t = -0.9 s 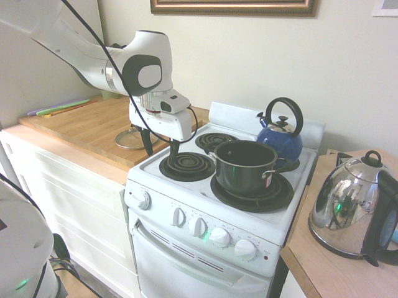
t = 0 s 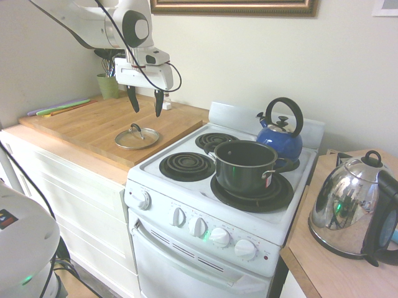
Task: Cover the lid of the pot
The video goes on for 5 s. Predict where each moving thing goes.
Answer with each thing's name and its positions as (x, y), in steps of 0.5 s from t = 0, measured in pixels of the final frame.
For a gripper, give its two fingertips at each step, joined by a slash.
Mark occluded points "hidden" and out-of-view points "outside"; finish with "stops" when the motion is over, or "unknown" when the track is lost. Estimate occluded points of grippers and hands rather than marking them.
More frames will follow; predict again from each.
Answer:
glass pot lid: (137, 137) (136, 138) (135, 138) (135, 138) (135, 138) (135, 138) (135, 138) (137, 138) (145, 121) (177, 107) (209, 112)
robot gripper: (137, 112)/(157, 117) (133, 120)/(155, 121) (130, 127)/(152, 125) (125, 132)/(147, 128) (120, 136)/(143, 131) (124, 133)/(143, 130) (128, 132)/(140, 131) (134, 132)/(139, 132) (143, 115)/(147, 115) (176, 99)/(181, 100) (207, 104)/(212, 105)

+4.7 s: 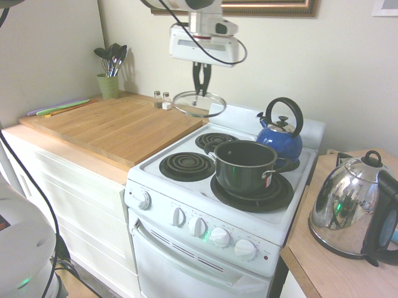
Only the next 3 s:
glass pot lid: (200, 103) (217, 120) (234, 137) (246, 149) stops
robot gripper: (198, 95)/(203, 96) (214, 112)/(220, 113) (231, 129)/(236, 131) (243, 143)/(248, 144) (244, 146)/(249, 147) stops

